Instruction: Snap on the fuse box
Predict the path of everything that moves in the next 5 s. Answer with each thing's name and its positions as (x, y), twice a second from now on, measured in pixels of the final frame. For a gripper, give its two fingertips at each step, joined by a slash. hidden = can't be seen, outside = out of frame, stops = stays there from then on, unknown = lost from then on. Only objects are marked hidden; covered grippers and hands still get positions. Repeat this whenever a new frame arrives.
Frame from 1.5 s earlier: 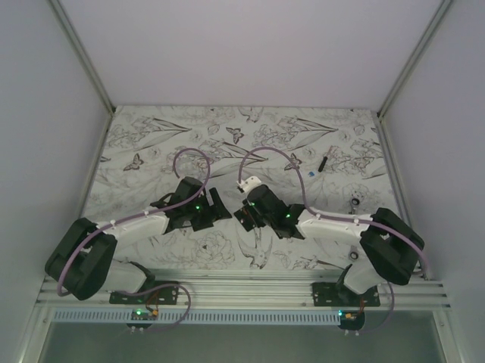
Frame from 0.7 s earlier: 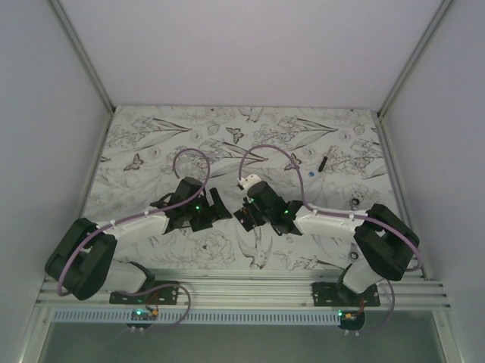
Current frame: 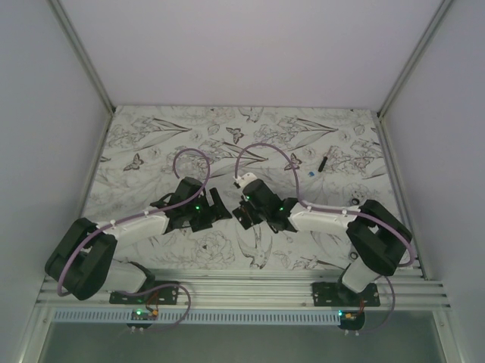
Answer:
robot's left gripper: (212, 225)/(231, 216) (211, 225)/(231, 215) (210, 224)/(229, 214) (208, 222)/(227, 212) (204, 221)/(223, 211) (199, 221)/(220, 212) stops
robot's right gripper: (251, 212)/(251, 212) (251, 213)/(251, 213) (252, 215)/(252, 215) (250, 212)/(250, 212) (254, 216)/(258, 214) (253, 219)/(257, 217) (254, 218)/(257, 217) (256, 218)/(256, 218) (257, 220)/(257, 220) (254, 217)/(258, 215) (253, 214)/(256, 212)

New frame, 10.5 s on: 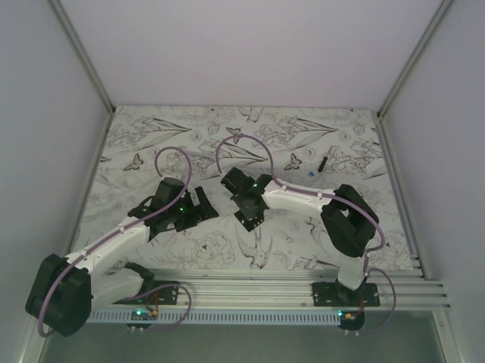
small blue fuse: (311, 174) (311, 174) (311, 174) (311, 174) (311, 175) (305, 195) (303, 197) (303, 198) (302, 198) (297, 196) (295, 196)
robot's right gripper: (253, 215)/(253, 215) (248, 214)/(253, 210) (264, 198)/(274, 193) (299, 171)/(309, 170) (306, 171)/(311, 171) (302, 194)/(307, 193) (300, 193)/(310, 192) (299, 194)/(309, 196) (299, 196)/(307, 198) (295, 193)/(300, 194) (293, 194)/(298, 194)

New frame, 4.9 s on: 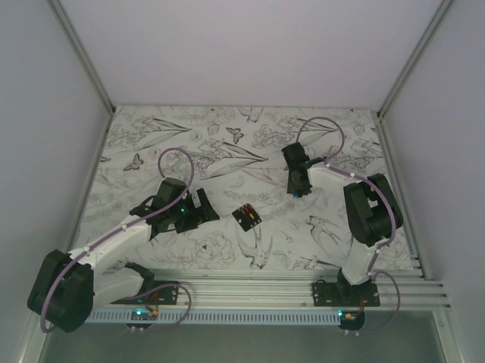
small blue fuse: (296, 196) (289, 195) hidden hidden hidden hidden (246, 188) (246, 194) (246, 202) (246, 206) hidden
robot's left gripper: (197, 225)/(218, 217) (204, 220)/(224, 211) (223, 204)/(242, 199) (239, 195)/(248, 193) (246, 191)/(251, 190) (249, 192)/(250, 191) (243, 189)/(244, 189) (245, 203)/(245, 204) (247, 210)/(247, 211) (246, 208)/(247, 210) (215, 204)/(230, 209)
robot's right gripper: (293, 194)/(298, 194) (285, 192)/(290, 192) (266, 185)/(270, 185) (252, 184)/(256, 185) (249, 184)/(253, 185) (247, 186)/(252, 186) (253, 181)/(261, 177) (250, 200)/(254, 191) (248, 207)/(249, 204) (249, 205)/(249, 205) (258, 198)/(258, 198)

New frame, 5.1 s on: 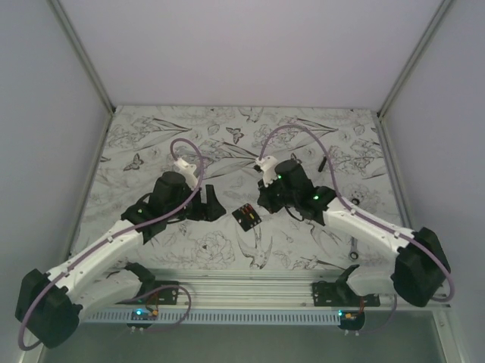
robot's left gripper: (206, 208)/(225, 210) (198, 212)/(220, 209) (198, 215)/(220, 211) stops
robot's right gripper: (259, 202)/(259, 202) (258, 212)/(258, 212) (255, 210)/(255, 210) (255, 211)/(255, 211) (253, 211)/(253, 211) (256, 213)/(256, 213) (258, 218)/(262, 215) (257, 213)/(262, 210) (257, 216)/(260, 215) (259, 216)/(259, 216) (252, 210)/(252, 210)

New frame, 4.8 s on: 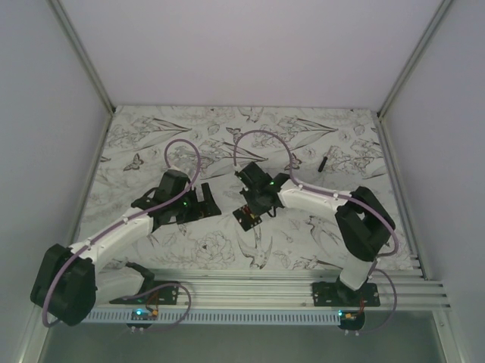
robot's left gripper: (198, 218)/(220, 212) (198, 219)/(220, 213) (199, 220)/(220, 213) (199, 220)/(220, 213) (199, 220)/(220, 213) (199, 220)/(220, 213) (198, 218)/(219, 211) (195, 218)/(217, 211) (186, 211)/(210, 204) (173, 181)/(198, 175) (174, 171)/(195, 165)
robot's right gripper: (256, 213)/(256, 213) (249, 207)/(249, 207) (252, 211)/(252, 211) (252, 211)/(252, 211) (251, 211)/(251, 211) (244, 203)/(244, 203) (254, 212)/(255, 211) (255, 213)/(263, 208) (278, 208)/(291, 204) (273, 207)/(296, 201) (271, 205)/(293, 200)

